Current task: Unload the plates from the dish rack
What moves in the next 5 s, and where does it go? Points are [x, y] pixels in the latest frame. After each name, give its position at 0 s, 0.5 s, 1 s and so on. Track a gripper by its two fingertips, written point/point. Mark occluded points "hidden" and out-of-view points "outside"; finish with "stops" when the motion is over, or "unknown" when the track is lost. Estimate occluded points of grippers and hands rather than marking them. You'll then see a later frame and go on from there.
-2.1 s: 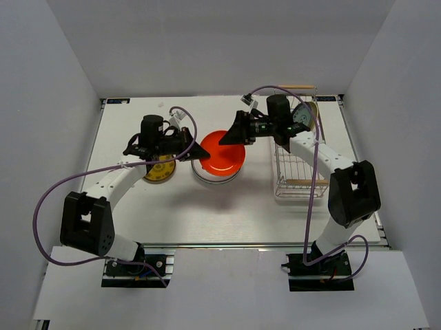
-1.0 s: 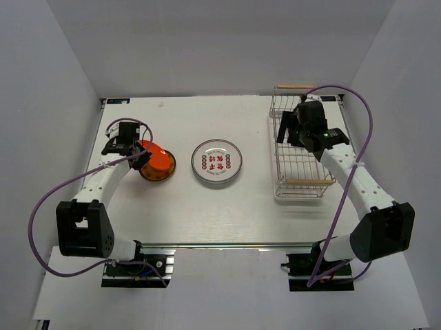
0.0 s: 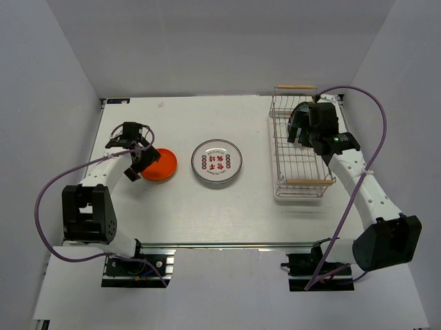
blue patterned plate: [300, 120] [300, 120] [300, 120] [300, 120] [300, 120] [300, 118] [288, 116] [266, 124] [223, 157] [197, 158] [173, 154]
robot's left gripper: [139, 176]/[155, 162] [138, 157]/[155, 143] [138, 158]/[156, 144] [138, 158]/[156, 144] [139, 158]/[157, 144] [143, 159]/[160, 146] [148, 158]/[165, 145] [166, 149]/[181, 139] [190, 158]/[201, 153] [198, 156]/[198, 156] [167, 153]/[167, 153]
robot's right gripper: [293, 135]/[317, 139] [293, 123]/[316, 126] [295, 115]/[316, 116] [296, 117]/[314, 118] [308, 116]/[310, 116] [308, 114]/[310, 114] [317, 99]/[318, 100] [263, 127]/[264, 127] [227, 153]/[228, 153] [219, 148]/[221, 149] [231, 141]/[246, 141]

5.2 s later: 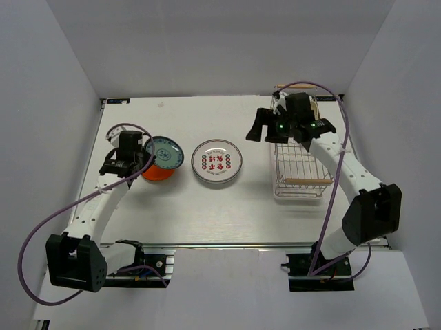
blue patterned plate: [163, 153] [159, 157] [158, 161] stops
cream plate: [307, 119] hidden hidden hidden [307, 119] [307, 119] [306, 119] [305, 119] [312, 107] [293, 116] [246, 151]
robot's left gripper: [151, 159]/[151, 159] [140, 169]/[140, 169] [140, 176]/[147, 168] [139, 178]/[155, 162] [145, 147]/[161, 136] [149, 152]/[166, 141] [148, 153]/[165, 142] [149, 153]/[166, 142] [152, 151]/[169, 141] [160, 149]/[176, 142] [190, 153]/[202, 150]
robot's right gripper: [247, 137]/[265, 139] [263, 141]/[283, 144] [266, 140]/[285, 143] [281, 137]/[301, 142] [302, 114]/[323, 119] [301, 113]/[321, 117] [300, 110]/[316, 113] [312, 113]/[314, 113] [317, 106]/[319, 106] [321, 95]/[322, 95] [249, 144]/[250, 144]

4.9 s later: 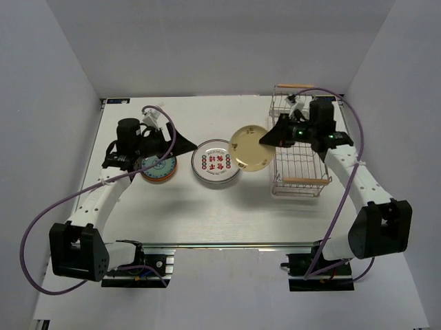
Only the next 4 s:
cream plate: [252, 148] [223, 165] [217, 162] [169, 155] [157, 159] [158, 163] stops
robot's left gripper: [184, 150]/[197, 146] [203, 161]/[208, 160] [201, 159]/[201, 159] [157, 159]/[157, 159] [143, 165]/[143, 165] [136, 174]/[150, 159] [142, 160]/[160, 146] [141, 153]/[162, 151] [138, 165]/[159, 166]
robot's right gripper: [260, 140]/[261, 140] [229, 156]/[230, 156] [224, 152]/[235, 153] [255, 139]/[275, 141] [261, 143]/[282, 146] [261, 143]/[282, 146] [270, 151]/[292, 153] [290, 163]/[313, 166] [295, 169]/[318, 172]

